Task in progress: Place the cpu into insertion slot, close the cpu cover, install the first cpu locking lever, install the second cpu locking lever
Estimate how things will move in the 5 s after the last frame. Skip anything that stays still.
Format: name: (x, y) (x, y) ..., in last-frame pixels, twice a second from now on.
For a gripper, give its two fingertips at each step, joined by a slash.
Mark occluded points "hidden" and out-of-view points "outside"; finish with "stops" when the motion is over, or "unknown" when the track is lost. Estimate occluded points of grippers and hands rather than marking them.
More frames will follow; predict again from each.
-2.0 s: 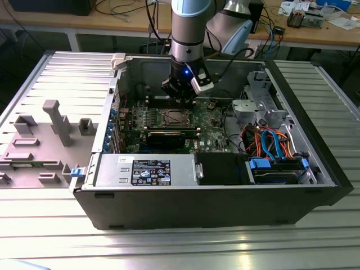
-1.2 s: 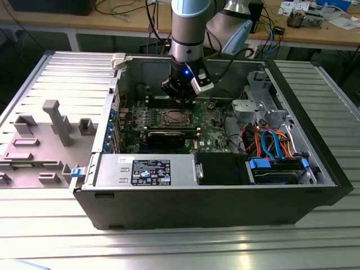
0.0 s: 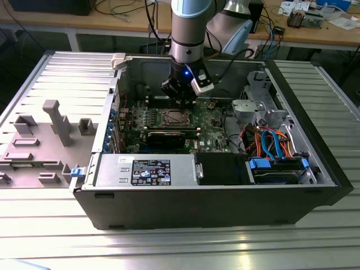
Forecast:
gripper: (181, 110)/(181, 110) (181, 109)/(181, 109) (181, 110)/(181, 110) (182, 113)/(181, 113) (182, 116)/(182, 116) (182, 116)/(182, 116) (182, 113)/(182, 113) (182, 115)/(182, 115) (182, 118)/(182, 118) stops

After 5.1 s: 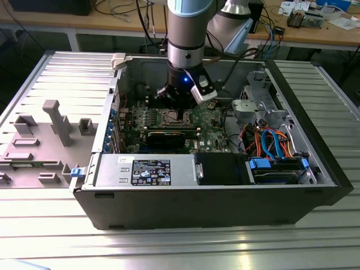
gripper: (180, 121)/(180, 121) (179, 122)/(179, 122) (177, 122)/(177, 122) (177, 122)/(177, 122) (177, 122)/(177, 122) (176, 123)/(176, 123) (174, 123)/(174, 123) (172, 124)/(172, 124) (170, 125)/(170, 125) (169, 125)/(168, 125) (167, 125)/(167, 125)

